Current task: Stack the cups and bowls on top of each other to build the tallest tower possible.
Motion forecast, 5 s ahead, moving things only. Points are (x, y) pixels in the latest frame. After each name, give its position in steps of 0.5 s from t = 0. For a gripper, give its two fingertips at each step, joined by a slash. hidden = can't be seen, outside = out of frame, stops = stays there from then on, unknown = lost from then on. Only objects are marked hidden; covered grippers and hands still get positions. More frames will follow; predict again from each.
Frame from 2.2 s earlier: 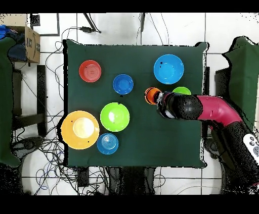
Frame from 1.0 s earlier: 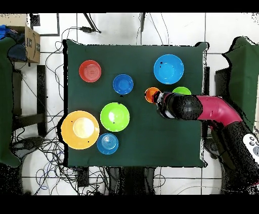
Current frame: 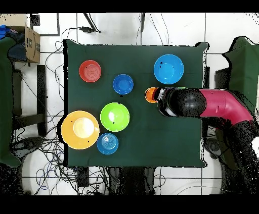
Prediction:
dark blue bowl: (123, 84) (123, 84) hidden hidden (123, 84) (123, 84) (123, 84) (126, 88) stops
gripper: (158, 93)/(166, 96) (143, 88)/(152, 90) (122, 84)/(131, 85) (116, 84)/(125, 85) (123, 84)/(131, 86) (127, 86)/(134, 87) (126, 88)/(134, 90) (130, 91)/(137, 93) (131, 91)/(138, 92) (131, 89)/(137, 91) (130, 87)/(136, 89)

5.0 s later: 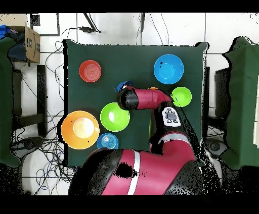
dark blue bowl: (126, 90) (121, 87) (118, 83) (117, 83) (117, 83) (116, 81) (117, 80) (118, 77) (116, 76) (118, 78) (128, 78)
gripper: (129, 86)/(136, 89) (128, 82)/(135, 85) (125, 79)/(132, 82) (121, 82)/(128, 84) (122, 86)/(124, 87) (124, 85)/(125, 85) (125, 82)/(125, 82) (127, 79)/(127, 79) (124, 78)/(124, 78) (129, 83)/(129, 83) (143, 82)/(143, 82)

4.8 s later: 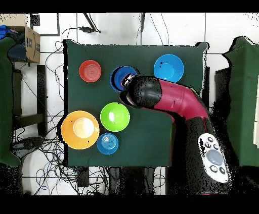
dark blue bowl: (124, 79) (132, 76) (139, 74) (140, 73) (145, 75) (146, 78) (145, 83) (146, 85) (148, 85) (149, 88) (147, 93)
gripper: (139, 83)/(139, 83) (147, 81)/(147, 81) (148, 78)/(148, 78) (151, 78)/(151, 78) (156, 80)/(156, 80) (155, 83)/(155, 83) (154, 89)/(154, 89) (156, 89)/(156, 89) (157, 88)/(157, 88) (158, 93)/(158, 93) (155, 97)/(155, 97)

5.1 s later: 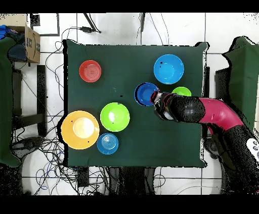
dark blue bowl: (147, 94) (146, 94) (146, 93) (147, 91) (149, 92) (150, 93) (151, 96) stops
gripper: (156, 96)/(156, 96) (153, 97)/(153, 97) (154, 95)/(154, 95) (156, 94)/(156, 94) (158, 95)/(158, 95) (157, 96)/(157, 96) (158, 99)/(158, 99) stops

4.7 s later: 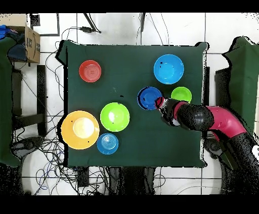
dark blue bowl: (150, 98) (150, 97) (151, 97) (152, 95) (154, 94) (154, 93) (154, 93) (154, 93) (154, 94) (154, 95) (154, 96)
gripper: (157, 100)/(157, 100) (157, 100)/(157, 100) (158, 99)/(158, 99) (160, 96)/(160, 96) (162, 94)/(162, 94) (161, 94)/(161, 94) (161, 94)/(161, 94) (161, 94)/(161, 94) (158, 93)/(164, 96) (156, 94)/(163, 96) (155, 94)/(162, 96)

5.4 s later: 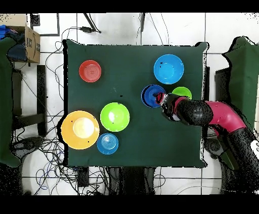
gripper: (155, 94)/(161, 96) (154, 94)/(160, 96) (156, 94)/(163, 96) (163, 94)/(170, 96) (167, 93)/(175, 96) (169, 86)/(177, 89) (174, 81)/(183, 84) (177, 80)/(186, 83) stops

